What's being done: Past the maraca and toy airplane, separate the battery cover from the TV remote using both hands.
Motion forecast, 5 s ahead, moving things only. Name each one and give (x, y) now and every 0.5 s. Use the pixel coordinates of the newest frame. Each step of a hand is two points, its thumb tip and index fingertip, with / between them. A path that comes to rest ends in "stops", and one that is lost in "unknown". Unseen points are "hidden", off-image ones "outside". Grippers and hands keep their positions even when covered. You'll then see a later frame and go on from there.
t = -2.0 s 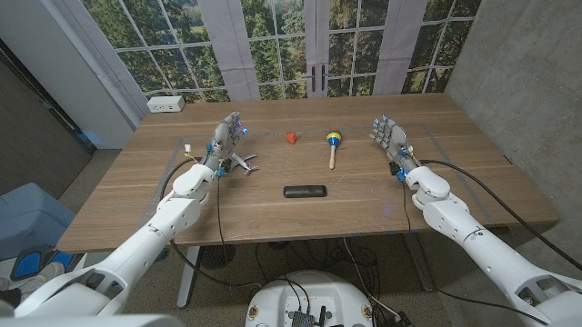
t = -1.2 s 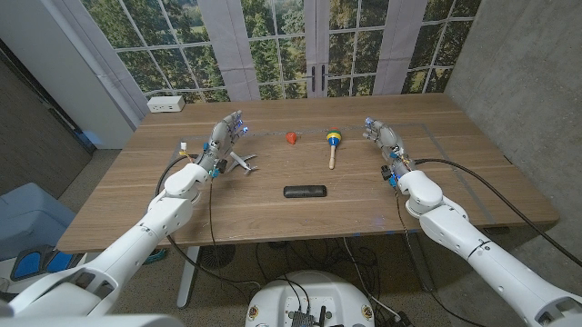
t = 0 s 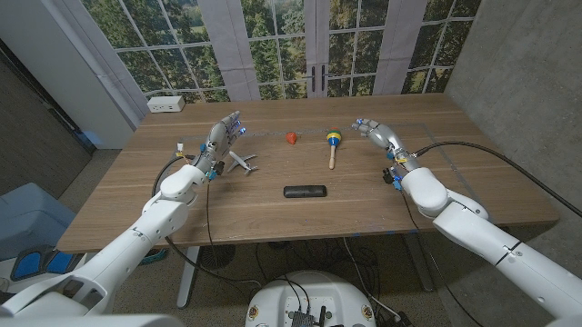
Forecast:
right robot hand: (360, 134)/(353, 125) (354, 133)/(347, 130) (350, 138)/(347, 130) (345, 143)/(347, 131) (340, 148)/(344, 135) (335, 155)/(339, 141) (330, 163)/(334, 147) (326, 171)/(328, 153) (321, 179)/(323, 159) (317, 185)/(318, 165) (313, 190)/(312, 171)

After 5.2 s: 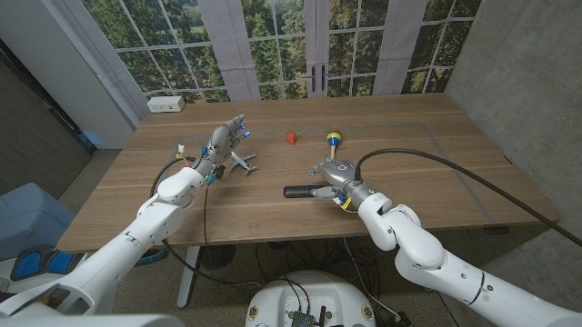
black TV remote: (305, 192) (305, 192) (305, 192) (305, 191) (305, 190) (307, 188) (309, 184) (312, 180) (314, 175) (316, 168) (318, 162)
black battery cover: (294, 192) (294, 192) (294, 192) (294, 192) (294, 190) (296, 186) (299, 181) (302, 176) (304, 169) (306, 163) (308, 155)
left robot hand: (243, 126)/(244, 115) (242, 127)/(243, 115) (242, 127)/(242, 115) (241, 127)/(241, 115) (241, 127)/(241, 115) (241, 126)/(241, 114) (242, 126)/(241, 114) (243, 126)/(242, 114) (248, 126)/(244, 113) (256, 126)/(247, 110) (265, 132)/(257, 107)
right robot hand: (311, 193)/(310, 174) (313, 195)/(312, 178) (314, 197)/(314, 183) (314, 197)/(315, 183) (313, 196)/(316, 183) (314, 194)/(318, 181) (316, 191)/(321, 178) (318, 188)/(324, 175) (319, 182)/(327, 170) (320, 176)/(329, 164) (321, 170)/(331, 159)

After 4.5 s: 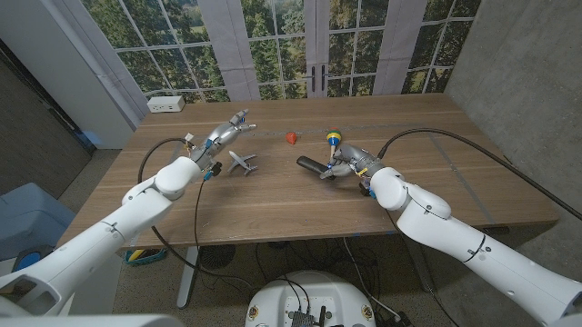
black TV remote: (316, 168) (318, 162) (320, 155) (320, 150) (317, 146) (314, 146) (311, 146) (309, 146) stops
black battery cover: (306, 163) (308, 155) (310, 149) (310, 143) (308, 140) (304, 140) (301, 139) (299, 138) stops
left robot hand: (256, 126)/(247, 110) (265, 132)/(257, 107) (273, 138)/(268, 106) (279, 145)/(279, 110) (285, 148)/(290, 114) (290, 148)/(300, 117) (293, 146)/(306, 119) (294, 144)/(307, 120) (294, 143)/(309, 122) (295, 141)/(310, 124) (296, 140)/(312, 126)
right robot hand: (320, 176)/(329, 164) (321, 170)/(331, 159) (322, 163)/(332, 153) (322, 157)/(332, 149) (319, 153)/(330, 146) (317, 152)/(328, 146) (314, 152)/(325, 146) stops

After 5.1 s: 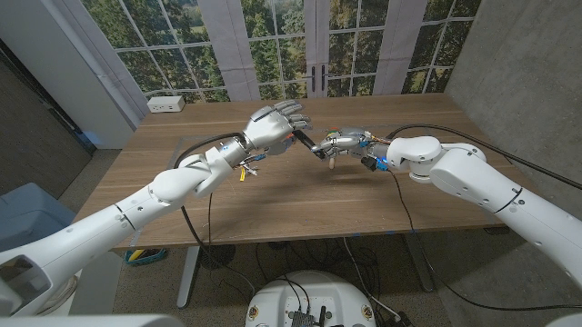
black battery cover: (297, 135) (298, 134) (297, 134) (297, 134) (297, 134) (297, 134) (297, 134) (298, 128) (296, 124) (295, 139) (294, 154)
left robot hand: (296, 140)/(311, 126) (296, 138)/(307, 131) (294, 137)/(305, 131) (294, 137)/(304, 131) (294, 137)/(303, 130) (295, 137)/(302, 129) (296, 137)/(301, 129) (296, 134)/(302, 121) (293, 127)/(298, 116) (290, 126)/(296, 112) (286, 125)/(295, 107)

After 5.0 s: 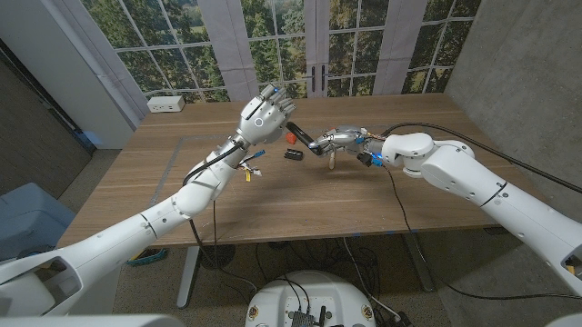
black TV remote: (304, 138) (304, 138) (305, 138) (308, 139) (313, 138) (325, 140) (338, 141) (350, 143) (359, 149) (367, 155) (373, 159)
left robot hand: (286, 125)/(295, 107) (289, 105)/(292, 82) (284, 95)/(280, 68) (275, 90)/(264, 64) (271, 90)/(263, 70) (266, 89)/(260, 73) (261, 89)/(257, 75) (256, 88)/(254, 78) (248, 93)/(250, 84) (243, 94)/(246, 84) (239, 94)/(243, 84)
right robot hand: (308, 145)/(318, 142) (309, 145)/(318, 142) (311, 145)/(320, 141) (313, 145)/(322, 141) (316, 146)/(326, 141) (327, 148)/(338, 142) (338, 149)/(349, 143) (349, 151)/(361, 144) (358, 157)/(371, 150) (366, 162)/(379, 155) (371, 165)/(384, 158)

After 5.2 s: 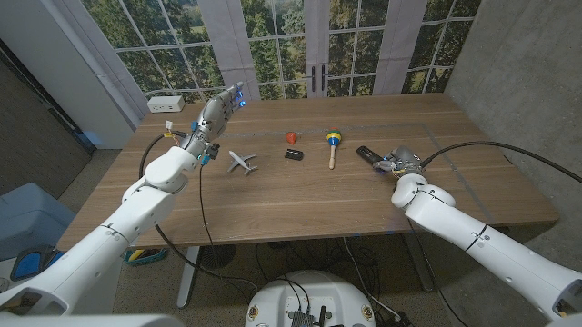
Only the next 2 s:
right robot hand: (373, 165)/(385, 157) (372, 162)/(387, 151) (369, 155)/(384, 148) (369, 143)/(366, 137) (364, 132)/(366, 120)

